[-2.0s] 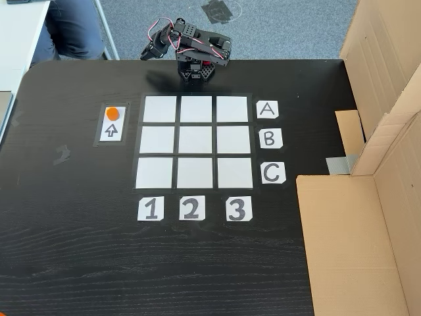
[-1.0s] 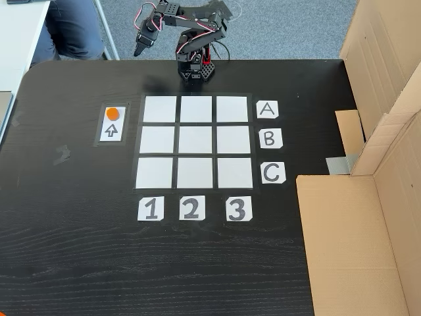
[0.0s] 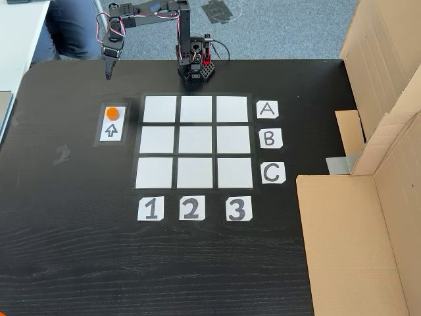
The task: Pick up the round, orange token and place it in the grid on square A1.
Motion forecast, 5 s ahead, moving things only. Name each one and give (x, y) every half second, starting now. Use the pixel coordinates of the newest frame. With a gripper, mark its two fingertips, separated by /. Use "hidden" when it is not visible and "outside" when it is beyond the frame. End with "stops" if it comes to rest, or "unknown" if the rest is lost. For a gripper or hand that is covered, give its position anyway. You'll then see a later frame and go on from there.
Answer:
round orange token: (112, 114) (112, 114) (112, 114) (112, 114) (112, 114) (112, 114) (112, 113) (112, 112) (108, 106) (102, 87) (114, 72)
gripper: (113, 67)/(109, 79) (106, 81)/(102, 94) (110, 95)/(107, 108) (112, 102)/(109, 116) (113, 106)/(111, 120) (114, 109)/(112, 123) (114, 110)/(112, 122) (113, 110)/(112, 117) (111, 109)/(110, 115) (98, 81)/(96, 86) (113, 67)/(112, 73)

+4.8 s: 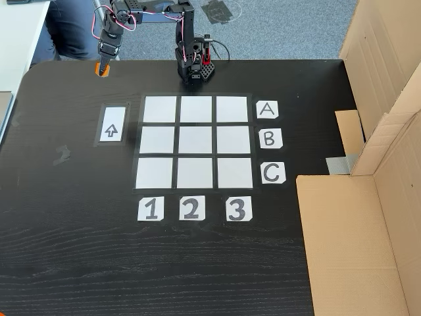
round orange token: (102, 70) (133, 75) (152, 84) (157, 93) (159, 99) (159, 103) stops
gripper: (103, 68)/(102, 74) (131, 71)/(131, 76) (154, 82)/(155, 88) (157, 92)/(159, 98) (159, 98)/(161, 104) (157, 101)/(160, 107) (156, 103)/(158, 109) (156, 103)/(159, 109) (158, 104)/(163, 116) (143, 102)/(147, 114) (111, 77)/(111, 87)

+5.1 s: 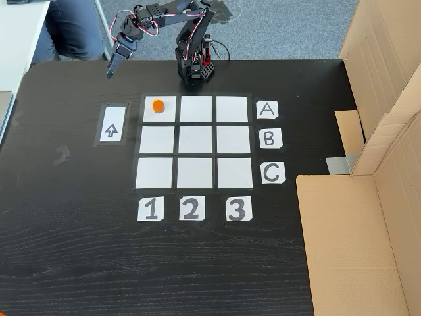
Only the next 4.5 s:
gripper: (108, 69)/(106, 79) (109, 33)/(104, 40) (129, 30)/(125, 34) (142, 48)/(141, 50) (143, 53)/(143, 53) stops

